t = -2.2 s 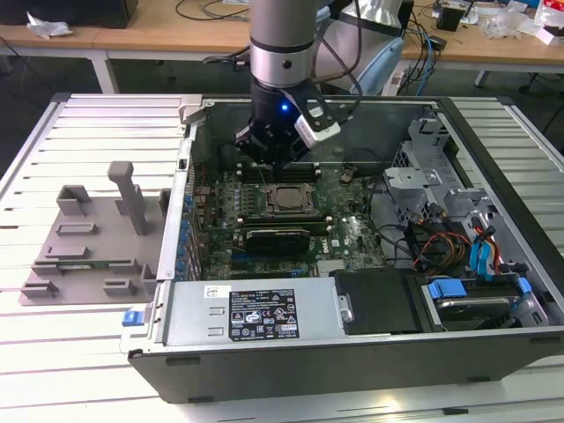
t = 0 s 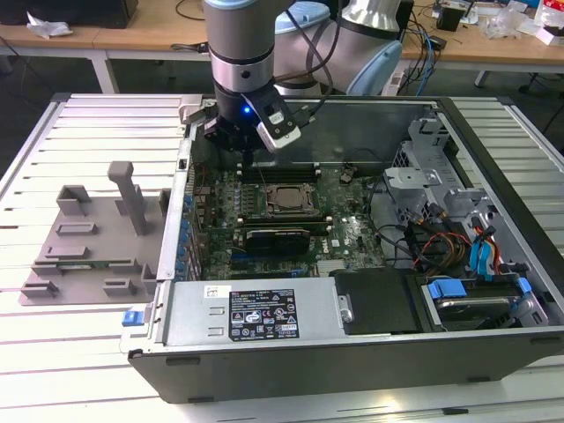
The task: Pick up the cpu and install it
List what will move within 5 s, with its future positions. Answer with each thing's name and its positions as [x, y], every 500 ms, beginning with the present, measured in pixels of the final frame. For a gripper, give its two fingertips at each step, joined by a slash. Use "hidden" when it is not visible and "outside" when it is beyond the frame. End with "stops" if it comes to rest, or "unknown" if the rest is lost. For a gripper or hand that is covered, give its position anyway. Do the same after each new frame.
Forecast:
thin metal socket lever: [262, 175] [267, 176] [272, 176] [277, 177] [282, 177] stops
gripper: [249, 163]/[249, 163] [252, 163]/[251, 163] [259, 163]/[259, 163] [266, 163]/[266, 163] [275, 162]/[274, 163] [279, 162]/[279, 163] [285, 163]/[285, 163] [285, 163]/[285, 163] [286, 165]/[285, 165] stops

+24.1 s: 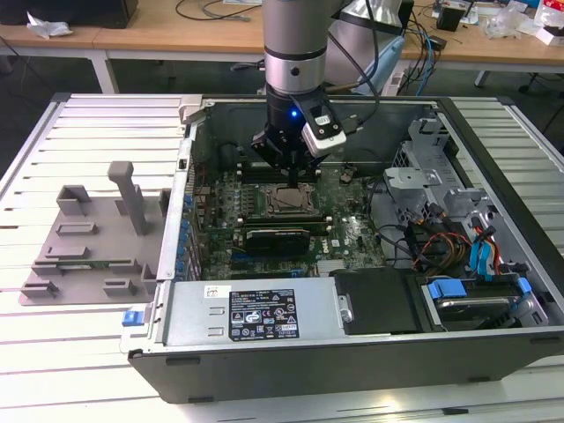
gripper: [294, 186]/[294, 186] [294, 186]/[294, 186] [294, 186]/[294, 186] [294, 188]/[294, 188] [294, 188]/[294, 188] [294, 189]/[294, 189] [295, 189]/[294, 189] [295, 195]/[295, 195] [296, 201]/[295, 201] [294, 203]/[294, 203] [290, 204]/[290, 204]

